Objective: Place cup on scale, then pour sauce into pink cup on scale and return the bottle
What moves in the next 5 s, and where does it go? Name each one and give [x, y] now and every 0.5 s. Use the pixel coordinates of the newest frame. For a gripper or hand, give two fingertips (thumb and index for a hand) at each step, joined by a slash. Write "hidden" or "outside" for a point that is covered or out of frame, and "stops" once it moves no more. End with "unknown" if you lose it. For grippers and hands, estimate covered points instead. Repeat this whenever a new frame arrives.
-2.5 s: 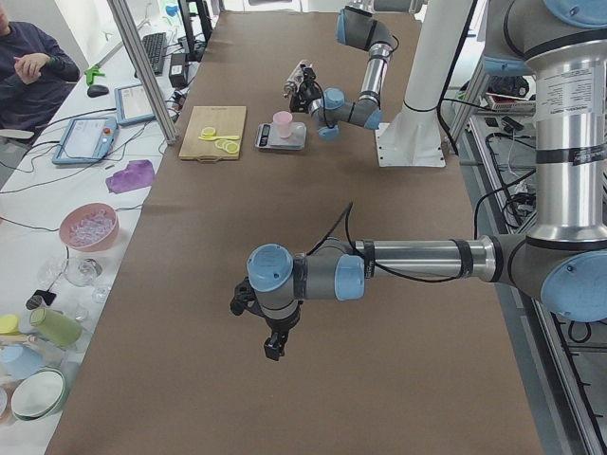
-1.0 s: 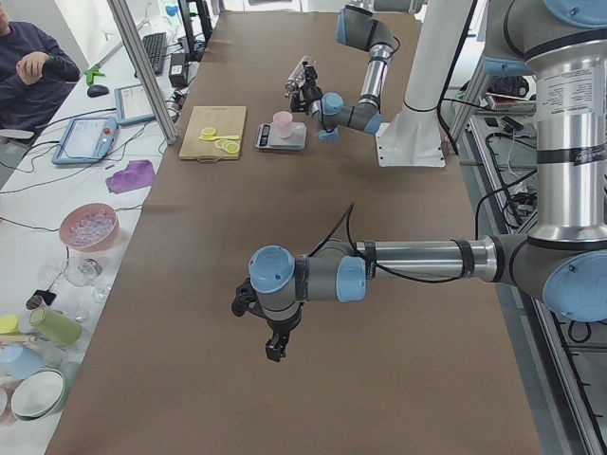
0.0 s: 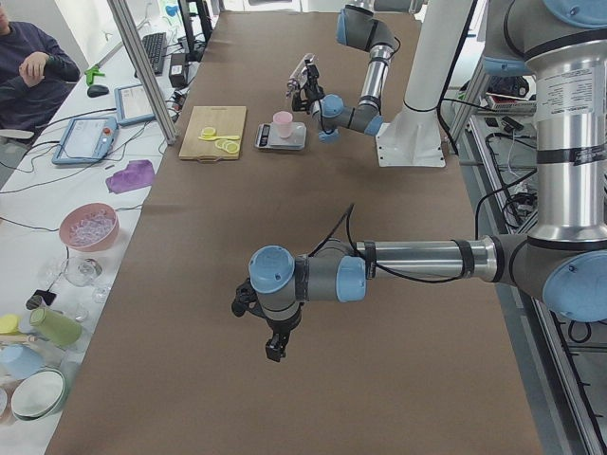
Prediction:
clear glass sauce bottle: [300, 72] [300, 72] [300, 72] [300, 71] [299, 72] [298, 72] [297, 71] [294, 67] [290, 62] [287, 51] [285, 39]
right gripper: [302, 64]/[309, 66] [302, 63]/[309, 65] [302, 63]/[309, 65] [301, 63]/[309, 66] [301, 63]/[309, 66] [300, 63]/[308, 67] [298, 64]/[305, 68] [294, 62]/[301, 66] [289, 60]/[297, 64] [286, 53]/[293, 57] [282, 46]/[288, 50]

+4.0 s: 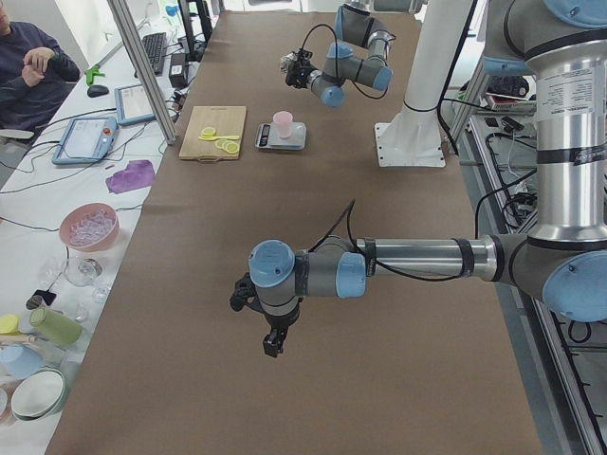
clear glass sauce bottle: [290, 63] [288, 51] [285, 40] [280, 34] [276, 36] [274, 40] [272, 44] [273, 47] [275, 50] stops
right gripper: [289, 60]/[297, 64] [286, 53]/[293, 58] [282, 47]/[288, 51] [277, 45]/[282, 48] [273, 47]/[277, 50] [272, 49]/[276, 53] [271, 52]/[274, 56] [273, 54]/[275, 58] stops
hand on the left: [29, 65]/[43, 74] [28, 65]/[42, 74] [27, 65]/[41, 73] [30, 69]/[42, 75] [35, 75]/[45, 79] [39, 80]/[51, 85] [42, 85]/[57, 91] [42, 88]/[56, 93] stops
hand on the right: [27, 55]/[25, 64] [26, 55]/[23, 66] [25, 56]/[22, 68] [23, 60]/[20, 70] [24, 69]/[21, 79] [32, 83]/[29, 94] [39, 97]/[37, 109] [42, 100]/[40, 113] [45, 102]/[44, 116] stops

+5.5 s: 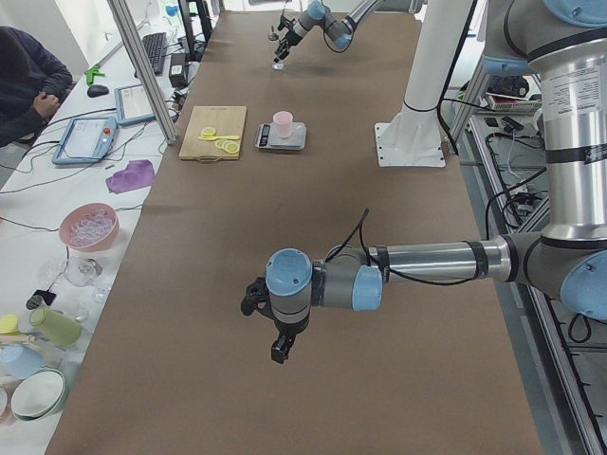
right gripper: [275, 58]/[278, 62] [275, 59]/[278, 62] [275, 59]/[278, 63] [277, 59]/[279, 63] [282, 55]/[285, 60] [288, 52]/[291, 57] [292, 45]/[295, 50] [295, 35]/[298, 39] [293, 22]/[296, 26] [281, 5]/[283, 8] [289, 6]/[290, 9]
hand on the left: [44, 93]/[55, 98] [41, 82]/[51, 86] [38, 70]/[47, 75] [36, 62]/[44, 66] outside outside outside outside outside outside outside

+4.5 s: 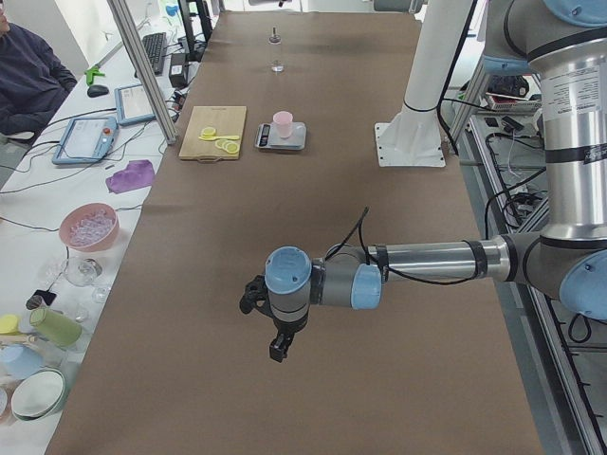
left gripper: [276, 360]/[279, 355] [276, 361]/[279, 356] [276, 361]/[279, 357] [276, 362]/[279, 357] [275, 353]/[278, 348] [274, 343]/[277, 338] [268, 335]/[271, 330] [259, 327]/[262, 322] [250, 320]/[252, 315] [254, 327]/[257, 322] [255, 329]/[258, 324]
right gripper: [280, 4]/[282, 7] [290, 7]/[291, 9] [299, 9]/[300, 12] [309, 12]/[310, 15] [309, 13]/[310, 16] [309, 13]/[310, 16] [310, 13]/[311, 16] stops

